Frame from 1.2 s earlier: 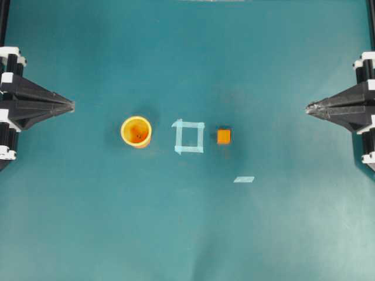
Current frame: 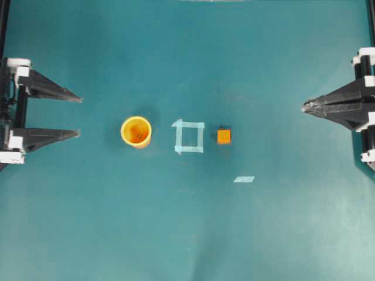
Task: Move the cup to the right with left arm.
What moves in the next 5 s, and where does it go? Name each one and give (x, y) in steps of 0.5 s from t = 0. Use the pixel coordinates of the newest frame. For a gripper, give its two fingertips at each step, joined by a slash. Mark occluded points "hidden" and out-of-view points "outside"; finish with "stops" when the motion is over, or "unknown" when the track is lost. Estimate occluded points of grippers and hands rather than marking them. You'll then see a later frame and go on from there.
orange cup: (136, 132) (136, 132) (136, 132) (136, 132) (136, 132) (139, 133) (143, 134) (147, 135) (179, 136) (223, 129) (259, 129)
robot's left gripper: (79, 95)/(75, 135) (110, 105)/(108, 146) (119, 109)/(119, 147) (118, 109)/(120, 145) (135, 115)/(136, 151) (147, 120)/(147, 155) (148, 121)/(148, 149) (156, 124)/(156, 153) (189, 124)/(188, 155) (229, 118)/(229, 149) (266, 117)/(266, 148)
robot's right gripper: (312, 116)/(310, 101) (312, 116)/(311, 101) (315, 114)/(314, 99) (314, 115)/(313, 100) (314, 116)/(312, 101) (314, 116)/(312, 101) (313, 116)/(312, 102) (313, 115)/(312, 101) (318, 113)/(316, 98) stops

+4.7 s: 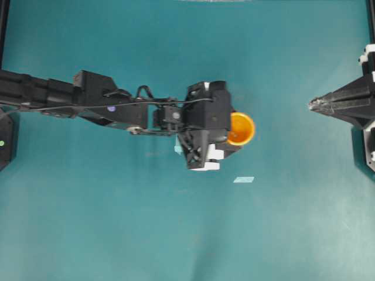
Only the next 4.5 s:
orange cup: (238, 129) (273, 129) (290, 128) (293, 126) (296, 124) stops
robot's left gripper: (245, 117)/(245, 148) (278, 117)/(278, 148) (296, 118)/(296, 148) (295, 117)/(295, 148) (292, 119)/(292, 148) stops

